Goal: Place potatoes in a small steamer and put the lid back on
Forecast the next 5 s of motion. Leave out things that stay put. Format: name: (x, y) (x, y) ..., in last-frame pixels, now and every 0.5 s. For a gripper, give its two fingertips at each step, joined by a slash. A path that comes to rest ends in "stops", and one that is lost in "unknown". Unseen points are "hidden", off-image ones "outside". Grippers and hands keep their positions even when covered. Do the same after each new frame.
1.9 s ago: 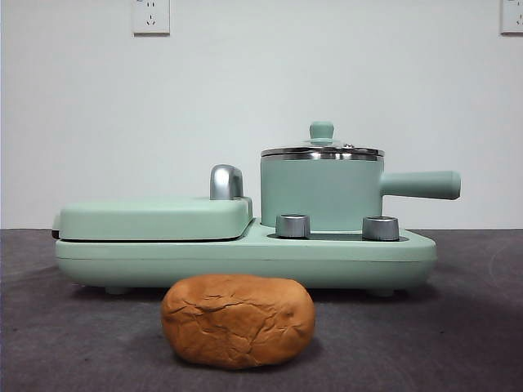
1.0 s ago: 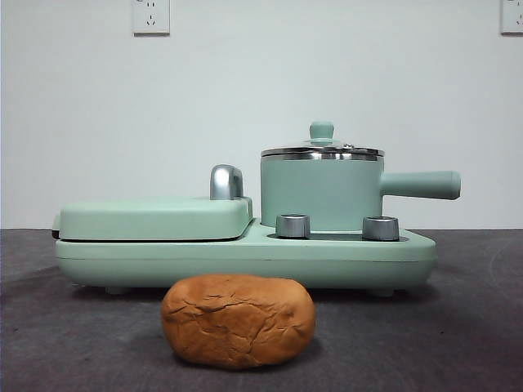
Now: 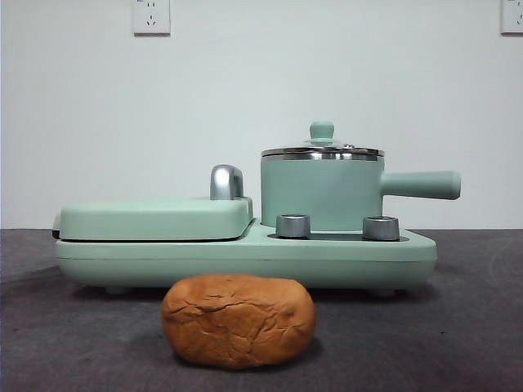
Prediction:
glass lid with green knob: (322, 145) (322, 145) (322, 145) (322, 145) (322, 145) (322, 145) (322, 145) (322, 145) (322, 144) (324, 133) (319, 119)
left gripper: outside outside (97, 20)/(102, 11) (123, 18)/(129, 4) outside (242, 58)/(272, 44) (298, 108)/(327, 98) (317, 131)/(340, 125) (327, 131)/(336, 127) (329, 119)/(337, 115) (324, 103)/(333, 98)
right gripper: outside outside (470, 12)/(477, 20) (456, 37)/(472, 41) (455, 37)/(473, 42) (440, 23)/(464, 29) stops

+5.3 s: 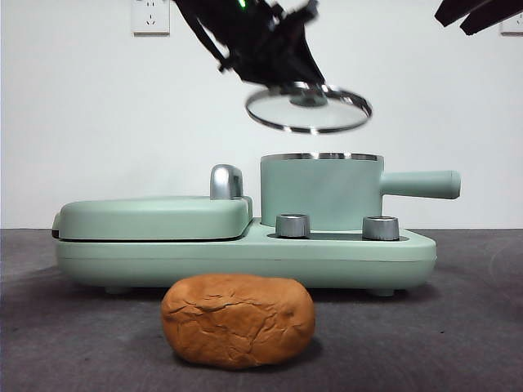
brown potato: (238, 321) (238, 321) (238, 321) (238, 321) (238, 320) (258, 266) (322, 105) (340, 79) (316, 136) hidden hidden
glass lid with green knob: (309, 107) (241, 58) (170, 39) (114, 44) (103, 39) stops
left gripper: (315, 88)/(324, 82) (249, 35)/(259, 28) (180, 14)/(191, 8) (126, 18)/(140, 11) (118, 11)/(131, 5) stops
right gripper: (439, 21)/(465, 33) (420, 40)/(443, 56) (349, 92)/(368, 106) (284, 185)/(306, 182) (245, 299)/(274, 279) (265, 288)/(295, 271) (312, 111)/(358, 115) (328, 80)/(371, 87) (305, 139)/(339, 142) (303, 172)/(334, 174) (380, 139)/(419, 142)

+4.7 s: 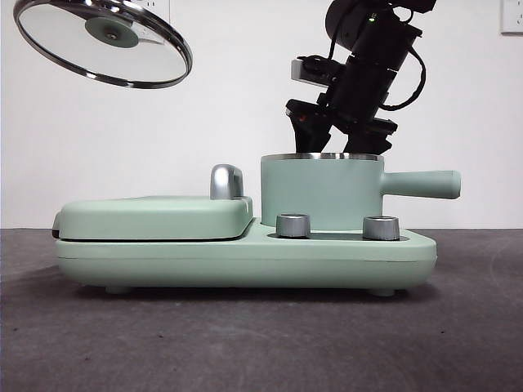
glass lid with green knob: (103, 39) (102, 40) (105, 39) (258, 61) (321, 130) (321, 143) (320, 143) (321, 141) (324, 140) (322, 141) (327, 140)
left gripper: (118, 11)/(131, 5) (117, 11)/(130, 6) (119, 11)/(132, 5) (263, 37)/(275, 30) (325, 115)/(334, 109) (326, 132)/(335, 127) (326, 132)/(335, 127) (326, 132)/(335, 127) (330, 132)/(339, 127) (328, 132)/(337, 126) (332, 127)/(342, 122)
right gripper: (302, 176)/(335, 178) (429, 115)/(472, 119) outside outside outside outside outside outside outside outside outside

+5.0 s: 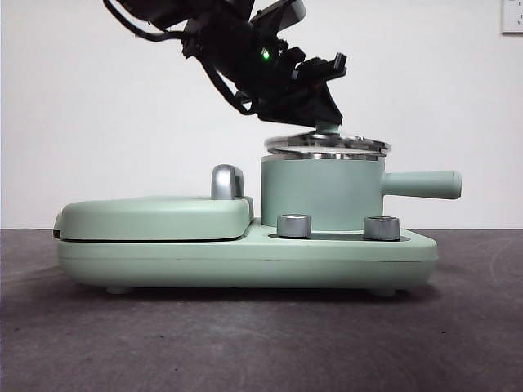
glass lid with green knob: (328, 140) (321, 141) (314, 141) (319, 142) (322, 145) stops
left gripper: (333, 127)/(342, 122) (325, 128)/(334, 123) (318, 129)/(327, 124) (323, 130)/(332, 125) (326, 134)/(335, 129) (299, 105)/(323, 98) (146, 112)/(182, 90) (12, 91)/(34, 77) outside outside outside

